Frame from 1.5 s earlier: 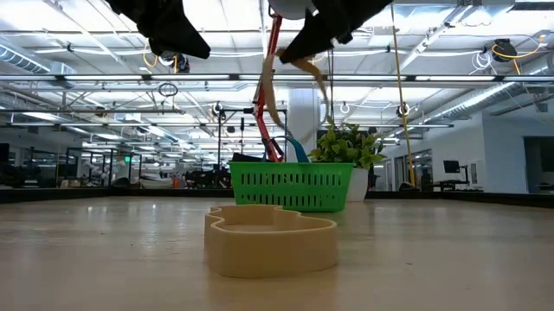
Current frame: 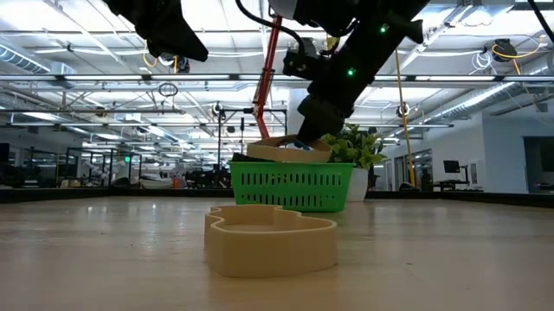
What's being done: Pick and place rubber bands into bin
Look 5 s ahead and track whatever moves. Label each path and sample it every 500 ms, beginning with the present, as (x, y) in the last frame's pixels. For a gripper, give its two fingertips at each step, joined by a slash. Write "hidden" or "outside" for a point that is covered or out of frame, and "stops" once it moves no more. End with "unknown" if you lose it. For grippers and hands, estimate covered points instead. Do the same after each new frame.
robot's left gripper: (207, 59)/(208, 56) (207, 59)/(208, 56) (207, 59)/(208, 56) (207, 59)/(208, 56) (207, 59)/(208, 56) (207, 59)/(208, 56) (209, 56)/(209, 52) (211, 50)/(212, 44) (215, 43)/(217, 36) (257, 13)/(254, 5) (251, 110)/(248, 106)
robot's right gripper: (297, 143)/(297, 143) (305, 146)/(305, 146) (283, 140)/(283, 140) (281, 143)/(282, 143) (281, 143)/(283, 143) (278, 143)/(285, 143) (291, 81)/(299, 85) (343, 57)/(348, 57) (384, 75)/(386, 75) (406, 66)/(404, 75) (401, 72)/(400, 78)

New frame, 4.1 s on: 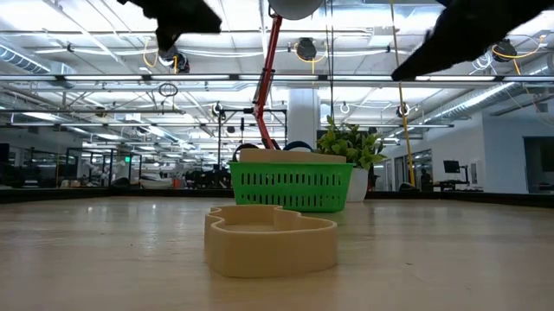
tan rubber band: (270, 240) (270, 240) (270, 240) (270, 240) (270, 240) (269, 240) (269, 239) (266, 233) (248, 69) (312, 45) (302, 110)
robot's left gripper: (219, 34)/(220, 27) (258, 36)/(255, 29) (263, 119)/(262, 115) (252, 188)/(253, 186) (250, 192)/(252, 190) (238, 200)/(238, 201) (233, 222)/(234, 222) (233, 208)/(233, 208) (275, 25)/(275, 25) (297, 9)/(297, 9) (311, 77)/(312, 76)
robot's right gripper: (392, 72)/(392, 75) (405, 66)/(403, 75) (401, 73)/(400, 79) stops

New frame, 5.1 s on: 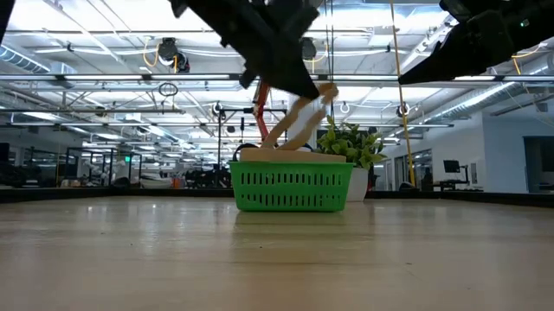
tan rubber band: (300, 123) (302, 142) (297, 151) (293, 153) stops
robot's left gripper: (314, 92)/(314, 92) (310, 124)/(311, 124) (283, 146)/(285, 145) (276, 148)/(279, 147) (259, 85)/(261, 82) outside (182, 4)/outside (157, 33)/(156, 28) (149, 66)/(148, 62) (150, 96)/(149, 92) (150, 99)/(149, 96)
robot's right gripper: (403, 76)/(401, 80) (403, 77)/(401, 80) (403, 77)/(401, 80) (403, 77)/(401, 81) (403, 76)/(401, 80) (415, 28)/(409, 41) (419, 47)/(417, 59) (429, 43)/(426, 57) (424, 63)/(421, 78) (423, 72)/(420, 86) (423, 73)/(420, 87)

